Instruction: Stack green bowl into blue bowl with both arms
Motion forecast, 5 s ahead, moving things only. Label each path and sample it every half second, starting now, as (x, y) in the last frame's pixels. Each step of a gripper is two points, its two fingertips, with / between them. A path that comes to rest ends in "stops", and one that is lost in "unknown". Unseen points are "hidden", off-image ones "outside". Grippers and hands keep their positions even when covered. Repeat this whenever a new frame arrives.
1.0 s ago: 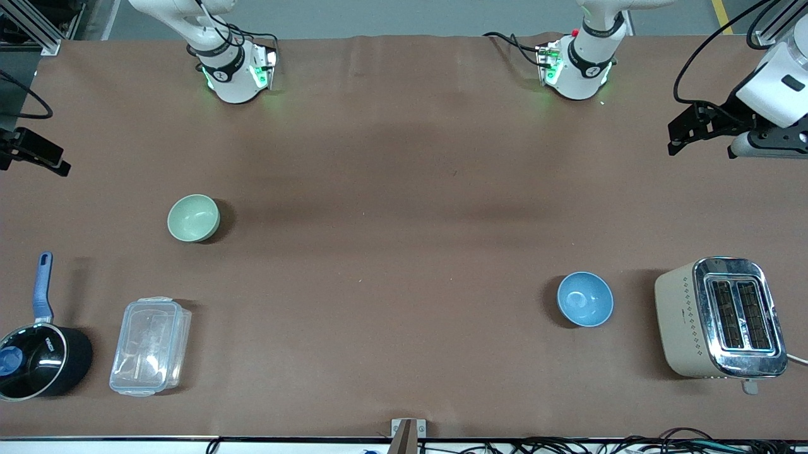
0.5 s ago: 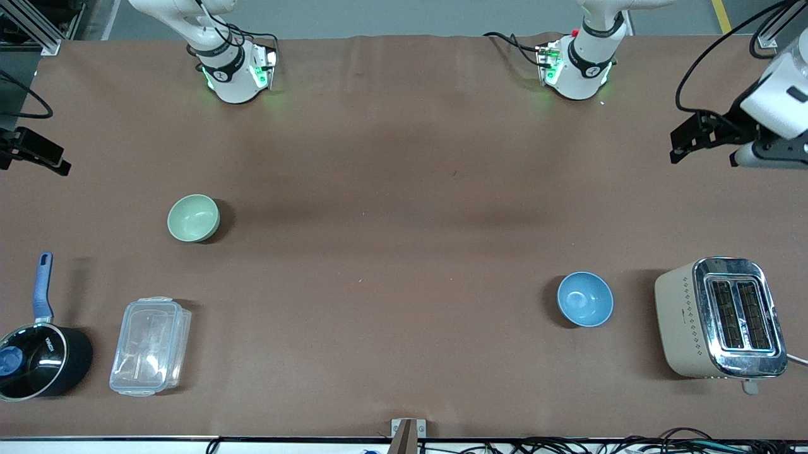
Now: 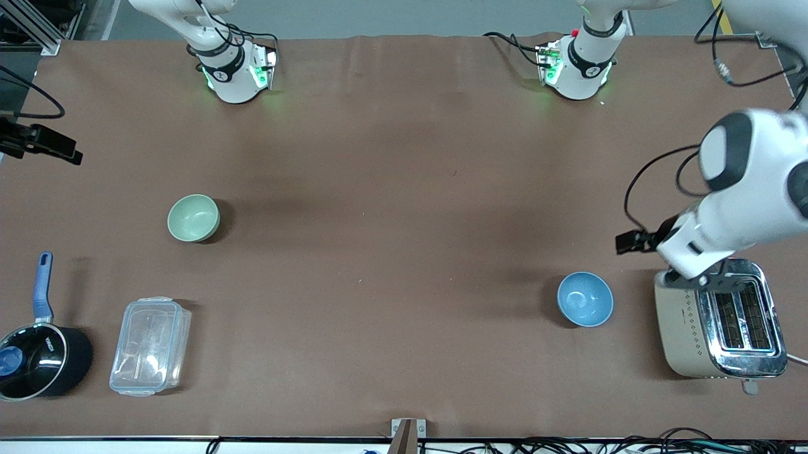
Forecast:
green bowl: (193, 218) (193, 218) (193, 218) (194, 218) (192, 222) (209, 229) (254, 236) (338, 236) (387, 233) (395, 237) (400, 235)
blue bowl: (585, 299) (585, 299) (582, 298) (533, 287) (442, 257) (401, 236) stops
robot's left gripper: (619, 252)/(662, 255) (595, 291)/(631, 292) (594, 296)/(611, 297) (572, 300)/(574, 301) (453, 254)/(455, 254) (421, 238)/(424, 238) (416, 252)/(438, 251) (579, 239)/(625, 232) (677, 190)/(733, 188) (675, 180)/(730, 178) (681, 179)/(736, 177)
robot's right gripper: (27, 154)/(80, 160) (97, 195)/(138, 200) (150, 212)/(184, 215) (163, 216)/(192, 217) (174, 221)/(177, 222) (152, 231)/(153, 231) (221, 233)/(223, 233) (313, 227)/(315, 228) (363, 219)/(365, 220) (373, 225)/(375, 226) (378, 221)/(380, 222)

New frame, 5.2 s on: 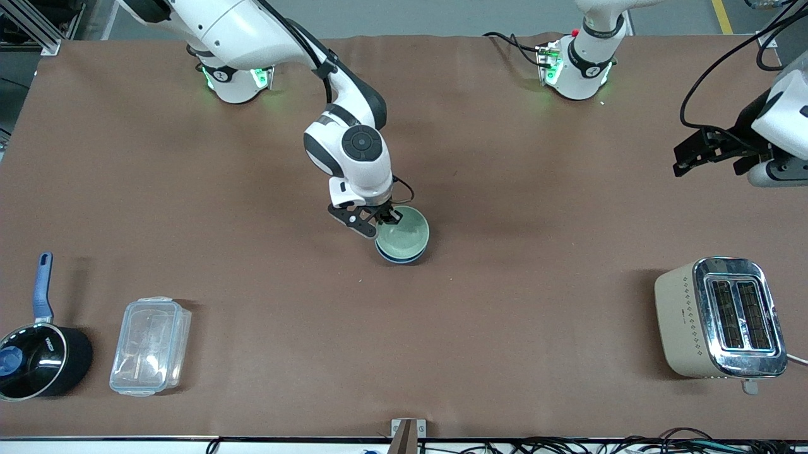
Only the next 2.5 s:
robot's left gripper: (678, 173)/(733, 171) (674, 152)/(729, 149) (674, 152)/(728, 149) (671, 151)/(725, 149) stops
robot's right gripper: (380, 220)/(381, 221) (376, 219)/(388, 226) (289, 220)/(325, 240) (152, 198)/(200, 214) (15, 154)/(74, 163) outside/(54, 167)

